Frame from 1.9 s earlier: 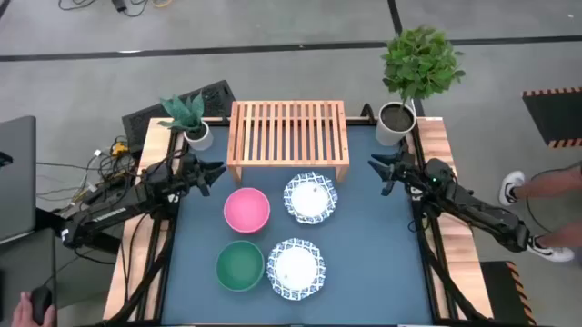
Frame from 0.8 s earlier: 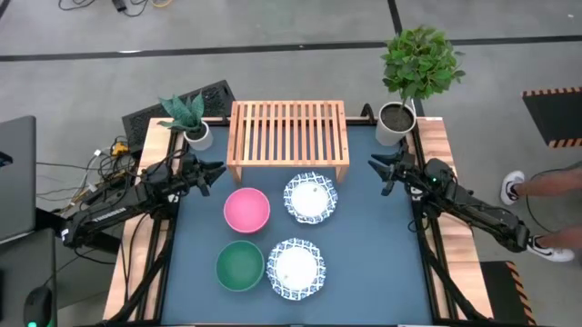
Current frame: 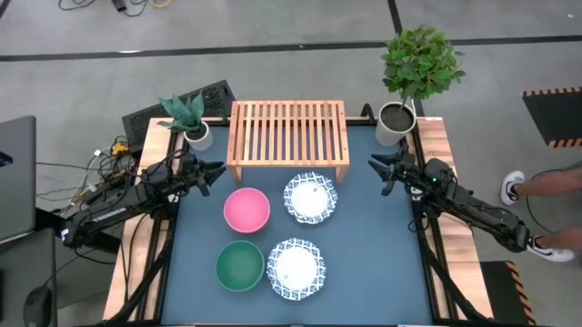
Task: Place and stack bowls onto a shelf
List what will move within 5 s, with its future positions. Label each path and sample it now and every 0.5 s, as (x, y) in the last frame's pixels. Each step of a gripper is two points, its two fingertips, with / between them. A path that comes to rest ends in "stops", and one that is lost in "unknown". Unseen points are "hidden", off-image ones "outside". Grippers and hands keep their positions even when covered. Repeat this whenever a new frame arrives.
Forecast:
robot's left gripper: (225, 164)/(227, 169) (225, 164)/(227, 169) (225, 164)/(227, 169) (224, 164)/(227, 168) (225, 164)/(227, 169) (224, 163)/(226, 167) (224, 164)/(226, 168) (225, 166)/(226, 170) (212, 161)/(207, 169) (216, 163)/(213, 171) (219, 174)/(218, 183)
robot's right gripper: (368, 162)/(371, 156) (369, 161)/(372, 155) (369, 161)/(372, 155) (369, 161)/(372, 155) (370, 159)/(371, 156) (369, 161)/(370, 159) (370, 158)/(371, 156) (368, 175)/(366, 171) (383, 163)/(381, 157) (393, 146)/(394, 135) (367, 150)/(370, 140)

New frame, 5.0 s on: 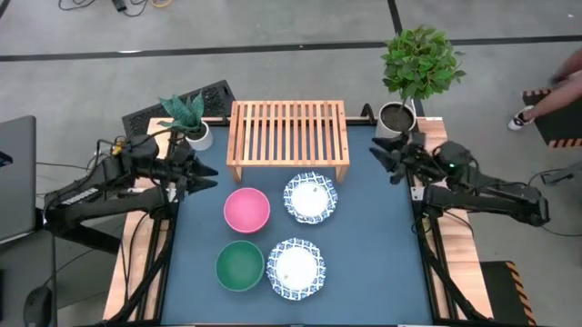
robot's left gripper: (219, 174)/(218, 183) (211, 181)/(213, 189) (216, 186)/(216, 194) (222, 197)/(223, 207) (223, 201)/(225, 213) (223, 199)/(226, 211) (223, 199)/(226, 211) (223, 200)/(226, 211) (226, 206)/(229, 218) (223, 206)/(227, 218) (222, 200)/(228, 212)
robot's right gripper: (367, 150)/(370, 140) (346, 174)/(350, 166) (344, 190)/(347, 182) (344, 196)/(347, 188) (340, 201)/(344, 193) (338, 203)/(342, 195) stops

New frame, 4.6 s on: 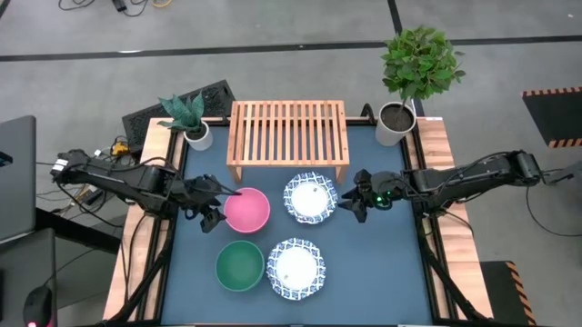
pink bowl: (246, 210) (246, 210) (246, 210) (246, 210) (245, 210) (245, 213) (246, 216) (246, 220) (245, 190) (244, 161) (243, 135)
robot's left gripper: (222, 206)/(226, 218) (222, 200)/(229, 211) (222, 201)/(231, 211) (220, 196)/(230, 206) (222, 202)/(229, 209) (226, 203)/(228, 206) (230, 205)/(230, 205) (235, 204)/(235, 204) (233, 194)/(233, 194) (227, 147)/(227, 147) (229, 115)/(229, 115)

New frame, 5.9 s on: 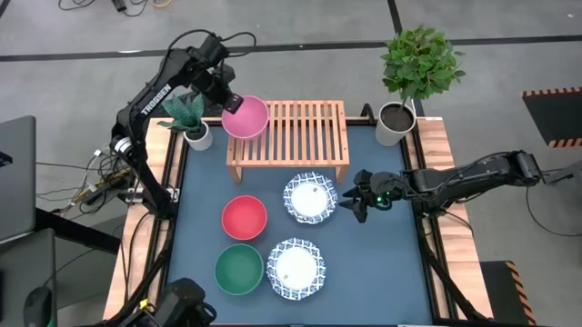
robot's left gripper: (231, 106)/(231, 106) (232, 105)/(232, 105) (232, 105)/(232, 105) (235, 111)/(235, 111) (234, 111)/(235, 111) (231, 107)/(239, 113) (222, 101)/(230, 108) (205, 110)/(213, 119) (201, 145)/(208, 154) (213, 182)/(220, 190) (218, 196)/(225, 203)

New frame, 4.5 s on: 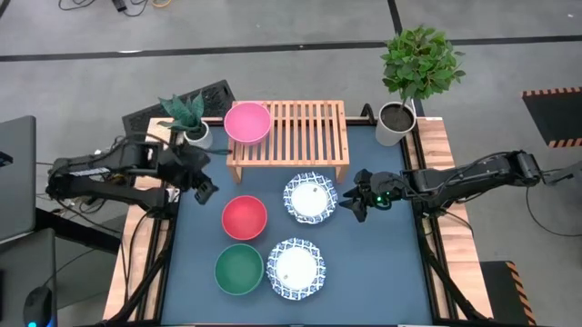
robot's left gripper: (213, 182)/(220, 190) (218, 196)/(225, 203) (219, 197)/(226, 204) (221, 200)/(228, 208) (223, 201)/(231, 209) (224, 204)/(232, 212) (225, 209)/(230, 214) (228, 210)/(228, 210) stops

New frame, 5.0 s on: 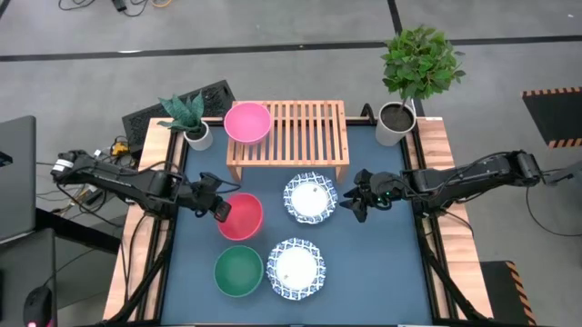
red bowl: (240, 216) (242, 221) (244, 221) (238, 197) (225, 142) (229, 116) (235, 104) (238, 105) (239, 107) stops
robot's left gripper: (229, 206)/(229, 206) (231, 213)/(231, 213) (238, 215)/(238, 215) (232, 187)/(232, 187) (208, 126)/(208, 126) (211, 104)/(211, 104) (216, 92)/(216, 92) (222, 99)/(222, 99) stops

